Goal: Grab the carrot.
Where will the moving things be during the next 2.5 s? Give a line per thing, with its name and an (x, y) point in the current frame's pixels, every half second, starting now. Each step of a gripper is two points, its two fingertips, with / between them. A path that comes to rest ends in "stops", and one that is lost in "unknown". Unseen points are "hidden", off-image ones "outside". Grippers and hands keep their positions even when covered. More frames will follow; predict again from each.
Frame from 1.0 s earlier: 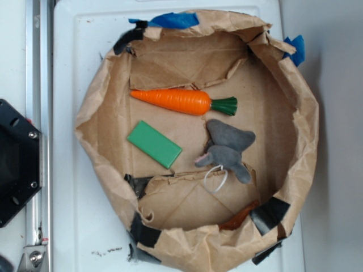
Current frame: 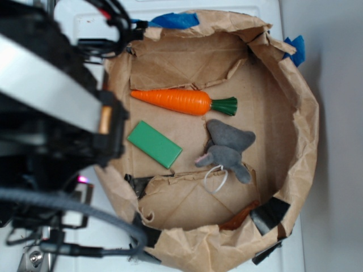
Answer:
orange toy carrot: (185, 101) (185, 101) (185, 101) (188, 109) (185, 113) (177, 117)
green rectangular block: (154, 144) (154, 144) (154, 144) (155, 144) (140, 143) (132, 146)
grey plush elephant: (227, 149) (227, 149) (227, 149) (227, 149) (228, 149) (221, 153)
robot's right gripper: (101, 111)/(86, 195) (162, 105)/(148, 172) (180, 87)/(172, 141) (195, 96)/(188, 143) (199, 108)/(192, 143) (194, 109)/(188, 142)

